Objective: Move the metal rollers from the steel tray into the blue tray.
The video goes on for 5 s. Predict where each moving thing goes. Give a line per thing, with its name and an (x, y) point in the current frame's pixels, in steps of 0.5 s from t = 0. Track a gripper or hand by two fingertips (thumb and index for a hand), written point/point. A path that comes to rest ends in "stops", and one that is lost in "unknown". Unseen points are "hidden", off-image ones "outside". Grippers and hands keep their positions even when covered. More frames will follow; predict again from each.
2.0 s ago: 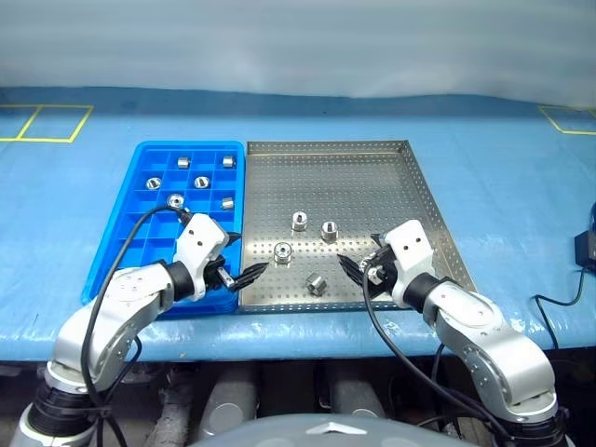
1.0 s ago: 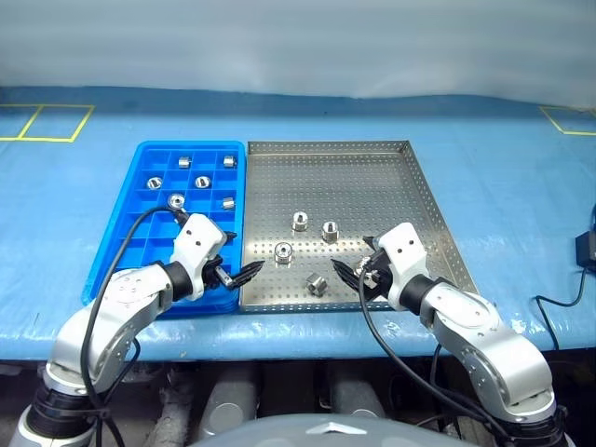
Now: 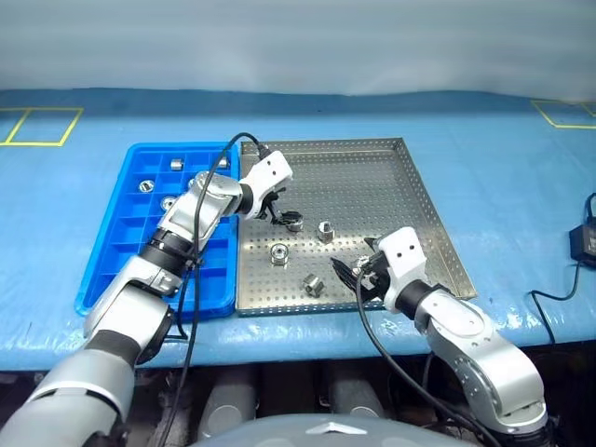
metal roller: (294, 222) (289, 212) (253, 180) (163, 188) (151, 204) (140, 220) (128, 232) (127, 232) (132, 229) (151, 220) (154, 220)
metal roller: (279, 253) (277, 253) (280, 253) (292, 252) (288, 253) (284, 253) (278, 253) (278, 255) (223, 189) (186, 228) (172, 243)
metal roller: (326, 231) (323, 230) (323, 230) hidden hidden hidden (324, 231) (323, 230) (326, 231) (341, 234) (343, 234)
metal roller: hidden hidden hidden (411, 251) hidden hidden hidden hidden (399, 246) (413, 254) (415, 255)
left gripper: (286, 189)/(303, 217) (288, 204)/(302, 230) (253, 173)/(266, 188) (171, 184)/(186, 198) (216, 201)/(228, 222) (260, 217)/(271, 245) (284, 237)/(287, 270) (280, 244)/(281, 266) (214, 186)/(236, 194) (176, 224)/(198, 227) (198, 217)/(229, 225)
right gripper: (331, 257)/(364, 239) (330, 256)/(365, 238) (313, 252)/(346, 231) (269, 256)/(298, 226) (290, 257)/(322, 231) (312, 258)/(345, 236) (323, 258)/(358, 239) (318, 249)/(353, 230) (288, 246)/(318, 221) (257, 264)/(281, 229) (269, 266)/(294, 234)

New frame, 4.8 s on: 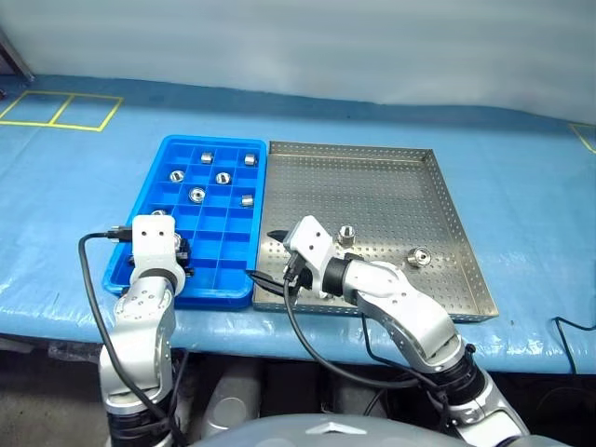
metal roller: (159, 217) (146, 224) (126, 236) (126, 236) (126, 236) (155, 220) (170, 212) (150, 223) (122, 237) (125, 235) (127, 234)
metal roller: (172, 243) hidden (153, 259) (154, 260) (155, 261) (187, 241) (194, 237) (173, 251) (146, 267) (149, 266) (151, 265)
metal roller: (346, 235) (337, 233) (321, 232) (296, 203) (271, 173) hidden hidden hidden (105, 295) (108, 294) (110, 293)
metal roller: (326, 289) (322, 286) (310, 284) (310, 284) (310, 284) (324, 288) hidden hidden (308, 285) (312, 285) (316, 285)
metal roller: hidden hidden (359, 264) hidden hidden hidden (396, 278) (379, 272) (359, 264) (361, 265) (364, 266)
metal roller: (418, 257) (410, 251) hidden hidden (392, 243) (417, 257) (430, 264) hidden hidden hidden hidden
left gripper: (156, 239)/(187, 241) (261, 184)/(292, 200) (315, 197)/(338, 214) (291, 182)/(313, 193) (266, 166)/(289, 171) (151, 225)/(173, 228) (133, 246)/(155, 250) (201, 219)/(230, 231) (277, 197)/(313, 217) (271, 216)/(304, 241) (264, 236)/(294, 266)
right gripper: (245, 271)/(266, 234) (306, 259)/(336, 235) (324, 260)/(359, 240) (309, 256)/(342, 234) (293, 251)/(326, 227) (245, 268)/(267, 231) (234, 274)/(254, 235) (279, 267)/(306, 236) (328, 255)/(363, 237) (321, 267)/(350, 251) (315, 280)/(337, 265)

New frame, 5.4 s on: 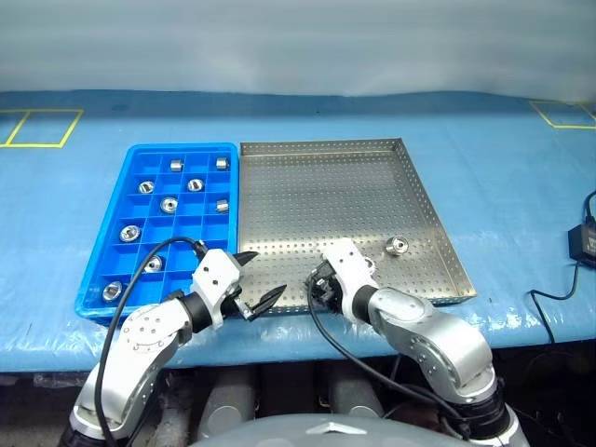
metal roller: (129, 233) (147, 224) (169, 214) (187, 206) (162, 216) (132, 230) (122, 235) (126, 233) (132, 230) (138, 227) (139, 226)
metal roller: (153, 264) hidden hidden (202, 238) (180, 248) (153, 261) (145, 266) (148, 264) (153, 261) (158, 258) (160, 257)
metal roller: (112, 291) (127, 280) (137, 273) hidden (128, 276) (113, 287) (105, 294) (108, 292) (113, 287) (118, 283) (120, 282)
metal roller: (319, 285) (294, 239) (261, 208) (241, 209) (220, 219) (193, 228) (183, 231) (186, 229) (191, 227) (197, 225) (198, 225)
metal roller: (366, 266) hidden hidden (406, 291) (388, 282) (366, 268) (356, 262) (353, 264) (355, 269) (356, 274) (340, 257)
metal roller: (397, 246) (412, 254) (432, 265) (448, 277) hidden hidden hidden hidden hidden (404, 250) (405, 251)
left gripper: (259, 252)/(287, 285) (219, 240)/(256, 263) (182, 234)/(227, 248) (167, 237)/(214, 246) (223, 225)/(264, 244) (272, 235)/(304, 266) (288, 248)/(316, 284) (285, 250)/(314, 285) (278, 247)/(309, 279) (271, 244)/(304, 274) (260, 237)/(296, 263)
right gripper: (309, 290)/(326, 277) (284, 245)/(301, 231) (251, 215)/(268, 200) (230, 214)/(249, 199) (289, 202)/(317, 189) (326, 222)/(360, 214) (336, 250)/(365, 241) (339, 262)/(365, 249) (334, 263)/(366, 253) (330, 265)/(367, 258) (326, 260)/(350, 248)

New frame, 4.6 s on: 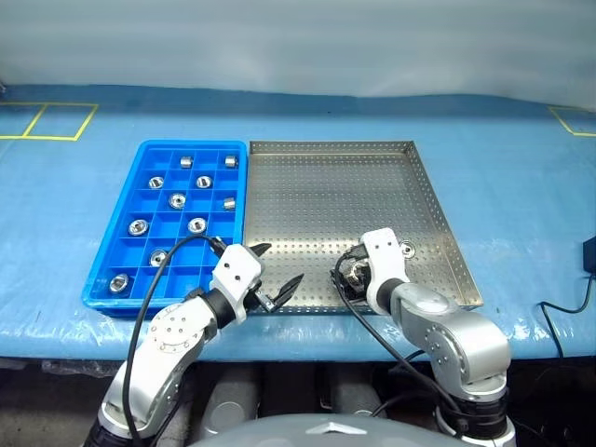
metal roller: (138, 227) (140, 226) (149, 222) (175, 211) (174, 211) (140, 227) (132, 231) (157, 220) (182, 209) (206, 199) (184, 207)
metal roller: (158, 258) (160, 257) hidden hidden (190, 243) (160, 258) (154, 262) (176, 251) (197, 240) (218, 231) (199, 239)
metal roller: (118, 283) (120, 282) (128, 276) (154, 262) (155, 263) (126, 283) (120, 289) (142, 274) (164, 259) (185, 246) (165, 257)
metal roller: (197, 225) (199, 225) (207, 223) (229, 216) (229, 216) (199, 226) (192, 228) (214, 222) (235, 215) (258, 210) (238, 215)
metal roller: (357, 273) (336, 254) (287, 231) (270, 240) (260, 245) hidden (211, 260) hidden hidden hidden (238, 250)
metal roller: (404, 250) (406, 251) (413, 254) (436, 269) (450, 278) hidden (379, 247) (324, 247) (269, 247) (236, 247) hidden
left gripper: (271, 244)/(304, 274) (257, 235)/(294, 260) (211, 227)/(254, 240) (215, 245)/(257, 265) (242, 249)/(280, 276) (291, 243)/(324, 275) (301, 252)/(335, 284) (253, 262)/(291, 284) (204, 272)/(248, 285) (183, 264)/(229, 277) (217, 247)/(257, 268)
right gripper: (342, 277)/(367, 264) (322, 255)/(346, 244) (272, 230)/(295, 222) (250, 241)/(278, 227) (284, 240)/(317, 228) (362, 234)/(396, 228) (365, 248)/(391, 239) (311, 251)/(335, 239) (256, 254)/(279, 239) (220, 262)/(244, 238) (246, 257)/(278, 231)

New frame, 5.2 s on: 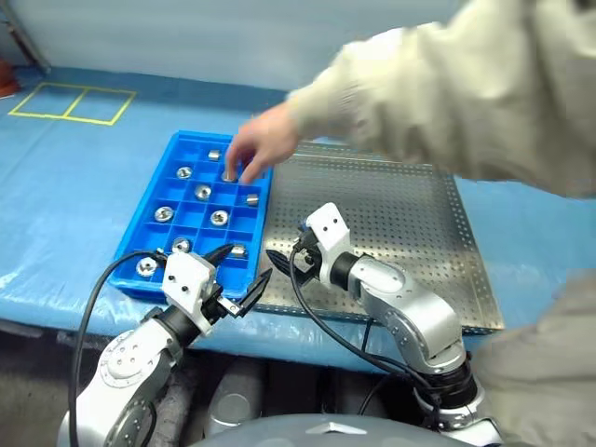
metal roller: (164, 214) (146, 223) stops
metal roller: (182, 246) (166, 253) stops
metal roller: (146, 266) (130, 277) stops
metal roller: (219, 218) (203, 223) (204, 223) (221, 235) (280, 142) hidden hidden hidden hidden hidden (389, 253)
metal roller: (238, 250) (224, 253) (224, 253) (223, 253) (271, 156) hidden (367, 197) hidden hidden hidden hidden
left gripper: (234, 244)/(272, 268) (238, 254)/(276, 280) (241, 255)/(278, 280) (243, 255)/(280, 280) (244, 254)/(280, 279) stops
right gripper: (266, 250)/(300, 227) (268, 250)/(301, 228) (267, 248)/(300, 226) (266, 249)/(299, 226) (264, 248)/(298, 225) (264, 247)/(297, 224) (276, 238)/(308, 218) (276, 238)/(308, 218) (275, 238)/(308, 218) (274, 238)/(307, 218) (275, 234)/(308, 215)
human hand: (243, 183)/(230, 178) (201, 231)/(193, 220) (203, 231)/(197, 219) (223, 251)/(214, 238) (282, 149)/(270, 136) outside (361, 194)/(360, 186) (354, 202)/(343, 190) (368, 226)/(353, 212) (383, 251)/(363, 234) (427, 299)/(401, 272)

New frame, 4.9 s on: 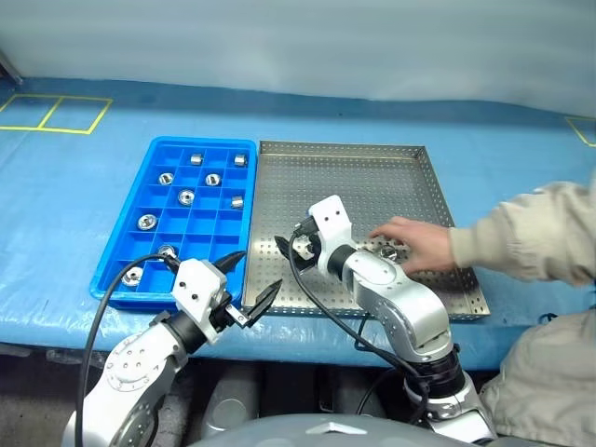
metal roller: (146, 223) (148, 222) (143, 224) (137, 227) (151, 220) (166, 213) (205, 199) (215, 196) (212, 196) (155, 219) (123, 236)
metal roller: (167, 253) (168, 253) (163, 255) (158, 258) (170, 251) (183, 245) (218, 231) (225, 227) (222, 228) (173, 250) (145, 266)
metal roller: (131, 277) (133, 276) (128, 279) (124, 283) (136, 274) (149, 265) (185, 245) (193, 240) (190, 242) (138, 272) (110, 292)
metal roller: (388, 253) (389, 253) hidden (381, 249) (391, 256) (401, 263) (435, 283) (443, 290) (440, 288) (392, 261) (368, 245)
metal roller: hidden hidden (341, 237) (332, 239) (292, 223) (253, 206) (246, 205) (261, 202) (264, 207) (209, 222) (182, 232)
metal roller: hidden hidden hidden (186, 280) (197, 275) (208, 269) (238, 258) (245, 255) (243, 255) (198, 274) (175, 286)
left gripper: (247, 250)/(283, 279) (249, 251)/(284, 280) (259, 252)/(292, 284) (262, 252)/(294, 285) (225, 252)/(264, 275) (188, 251)/(234, 264) (180, 251)/(229, 264) (190, 242)/(237, 257) (204, 239)/(248, 258) (243, 231)/(281, 256) (261, 229)/(295, 257)
right gripper: (274, 236)/(307, 216) (279, 225)/(313, 209) (315, 222)/(350, 213) (318, 242)/(343, 231) (279, 226)/(302, 215) (241, 210)/(261, 198) (234, 211)/(253, 197) (250, 206)/(269, 194) (250, 208)/(277, 191) (327, 207)/(361, 200) (346, 231)/(380, 227)
human hand: (398, 270)/(369, 236) (542, 415)/(531, 417) outside outside outside outside outside outside outside outside outside

